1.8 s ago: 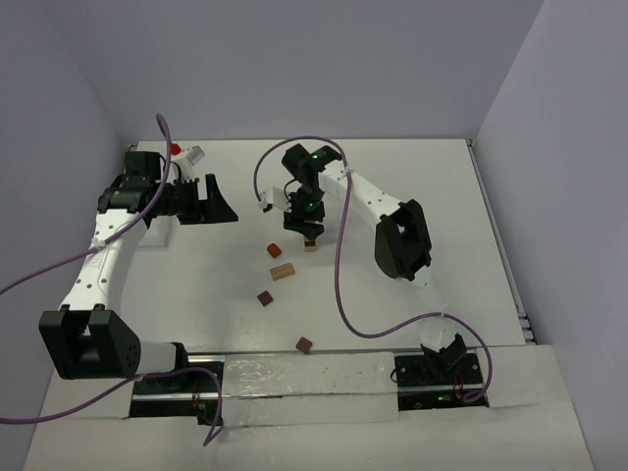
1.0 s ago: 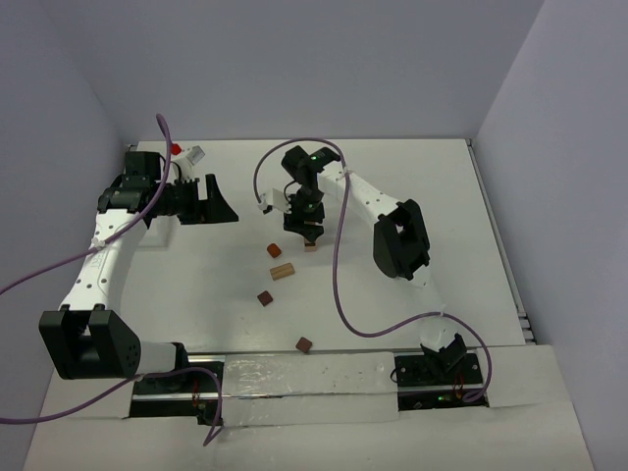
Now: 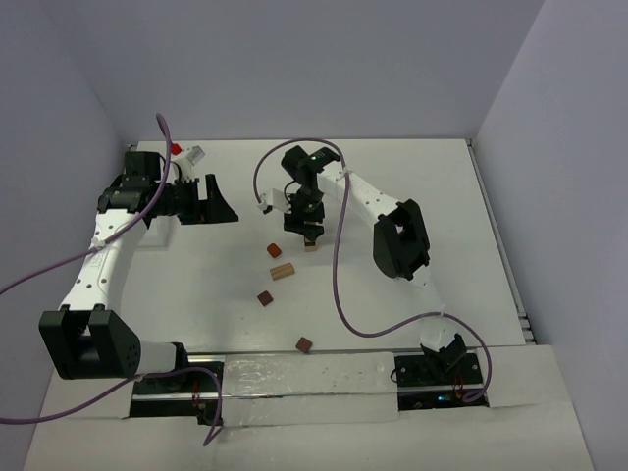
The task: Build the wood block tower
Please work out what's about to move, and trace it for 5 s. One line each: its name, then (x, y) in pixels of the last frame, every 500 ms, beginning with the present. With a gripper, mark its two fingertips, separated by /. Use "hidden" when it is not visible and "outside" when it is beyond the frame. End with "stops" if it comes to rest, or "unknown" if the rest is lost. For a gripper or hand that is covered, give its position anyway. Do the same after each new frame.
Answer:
robot's left gripper: (217, 218)/(238, 217) (217, 218)/(237, 217) (217, 218)/(237, 217) (217, 218)/(237, 217) (217, 218)/(237, 217) (217, 218)/(237, 217) (216, 220)/(236, 220) (245, 235)/(258, 247) (274, 263)/(282, 277) (282, 257)/(289, 270) (284, 260)/(291, 273)
robot's right gripper: (311, 241)/(309, 222) (311, 242)/(309, 222) (311, 242)/(309, 222) (311, 243)/(308, 223) (311, 246)/(308, 220) (307, 239)/(304, 212) (302, 230)/(299, 199) (329, 225)/(343, 197) (368, 213)/(394, 193) stops

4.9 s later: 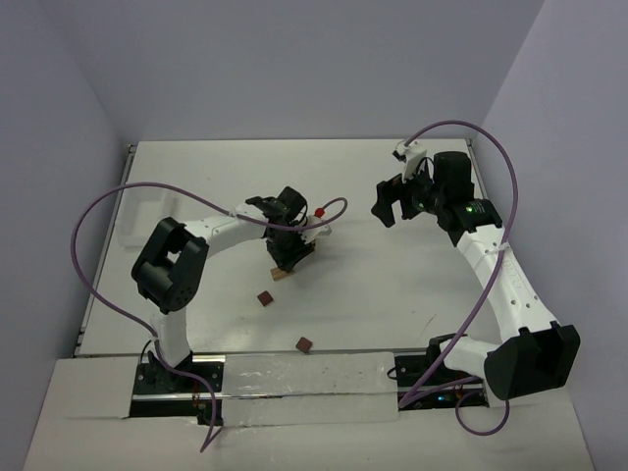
light wood rectangular block: (283, 272) (284, 277) hidden hidden hidden (284, 277) (278, 227) (263, 195) (260, 201) stops
robot's left gripper: (283, 258)/(290, 271) (285, 264)/(292, 277) (286, 261)/(294, 276) (286, 263)/(293, 281) (281, 272)/(286, 289) (285, 271)/(287, 280) (281, 223)/(283, 228) (267, 193)/(264, 188) (261, 196)/(255, 193) (263, 204)/(257, 201) (263, 203)/(257, 200)
robot's right gripper: (372, 209)/(399, 192) (370, 210)/(397, 193) (369, 212)/(394, 194) (367, 214)/(392, 196) (366, 215)/(390, 197) (366, 216)/(389, 197) (367, 197)/(387, 167) (319, 206)/(331, 161) (284, 217)/(292, 169) (265, 228)/(268, 177) (260, 224)/(265, 174)

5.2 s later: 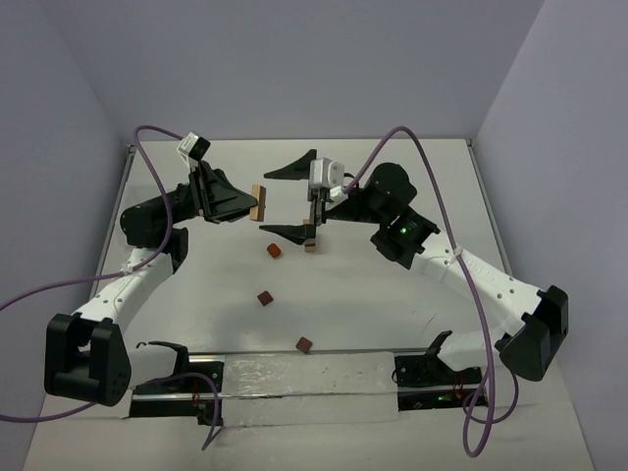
light wood rectangular block: (258, 203) (258, 203) (258, 202) (258, 202) (258, 202) (258, 202) (272, 201) (294, 191) (307, 210) (308, 219) (308, 223)
robot's left gripper: (263, 202)/(257, 200) (263, 202)/(257, 199) (263, 202)/(257, 199) (263, 202)/(257, 199) (263, 202)/(257, 199) (263, 201)/(257, 199) (241, 192)/(226, 183) (197, 165)/(214, 171) (191, 197)/(214, 202) stops
robot's right gripper: (258, 224)/(263, 175) (254, 226)/(257, 182) (254, 225)/(257, 184) (253, 220)/(256, 177) (253, 222)/(256, 176) (253, 217)/(256, 183) (275, 214)/(277, 182) (291, 204)/(291, 179) (307, 223)/(307, 202) (309, 231)/(308, 211) (308, 232)/(307, 213)

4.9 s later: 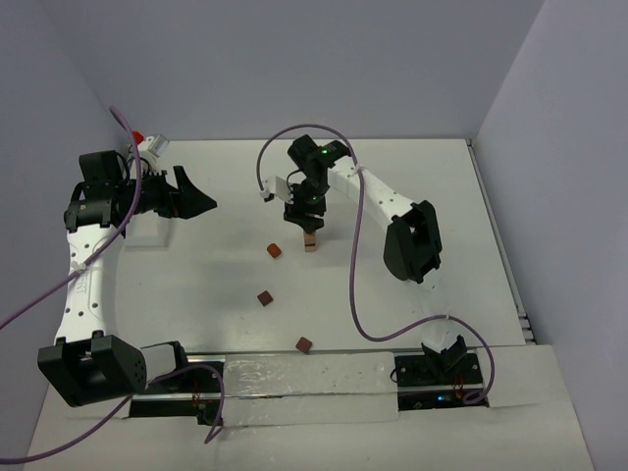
robot's left gripper: (195, 199)/(216, 202) (196, 199)/(216, 202) (196, 199)/(216, 202) (196, 199)/(216, 202) (196, 199)/(216, 202) (196, 199)/(216, 202) (196, 199)/(216, 202) (196, 199)/(216, 202) (196, 211)/(220, 215) (228, 255)/(245, 268) (255, 284)/(265, 300)
robot's right gripper: (309, 233)/(307, 214) (308, 231)/(307, 212) (308, 234)/(307, 216) (309, 235)/(308, 217) (309, 236)/(308, 217) (308, 236)/(307, 217) (308, 239)/(307, 216) (304, 235)/(303, 208) (303, 217)/(305, 183) (334, 283)/(345, 254) (335, 273)/(355, 253)

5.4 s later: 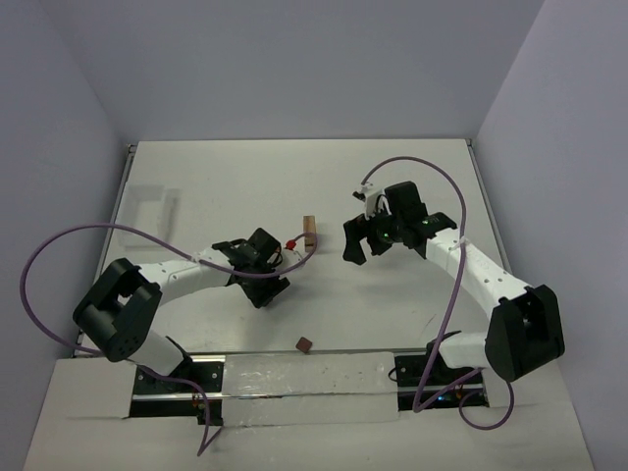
robot's left gripper: (258, 290)/(267, 304) (262, 292)/(268, 302) (291, 242)/(293, 249) (303, 206)/(304, 213) (302, 216)/(302, 223) (307, 221)/(307, 227) (309, 222)/(310, 228) (309, 223)/(310, 229) (310, 222)/(310, 229) (310, 221)/(310, 230) (309, 213)/(311, 233)
robot's right gripper: (344, 256)/(366, 241) (342, 258)/(364, 243) (342, 243)/(363, 227) (361, 217)/(384, 207) (364, 215)/(387, 207) (375, 204)/(399, 195) stops

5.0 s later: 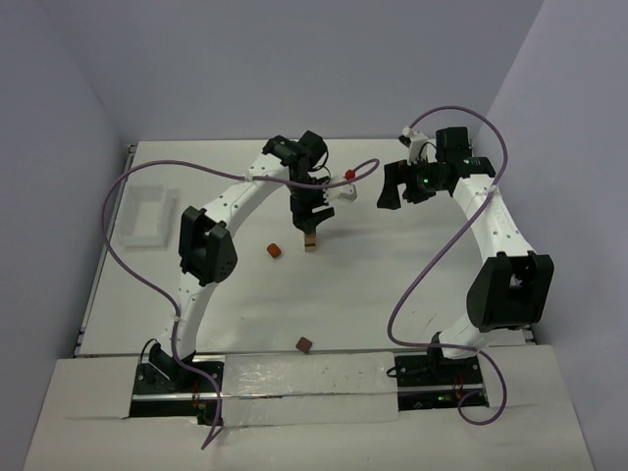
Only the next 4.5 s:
robot's left gripper: (309, 215)/(311, 234) (235, 150)/(254, 179) (169, 187)/(194, 187) (159, 184)/(187, 184) (156, 182)/(186, 183) (156, 182)/(185, 183) (155, 180)/(185, 181) (169, 180)/(195, 187) (186, 182)/(209, 190) (192, 184)/(214, 193)
robot's right gripper: (378, 205)/(402, 196) (363, 218)/(383, 203) (326, 334)/(335, 306) (304, 359)/(316, 329) (297, 353)/(308, 330) (296, 351)/(305, 333) (300, 347)/(305, 337) (309, 291)/(313, 281) (306, 217)/(307, 205) (316, 218)/(315, 208)

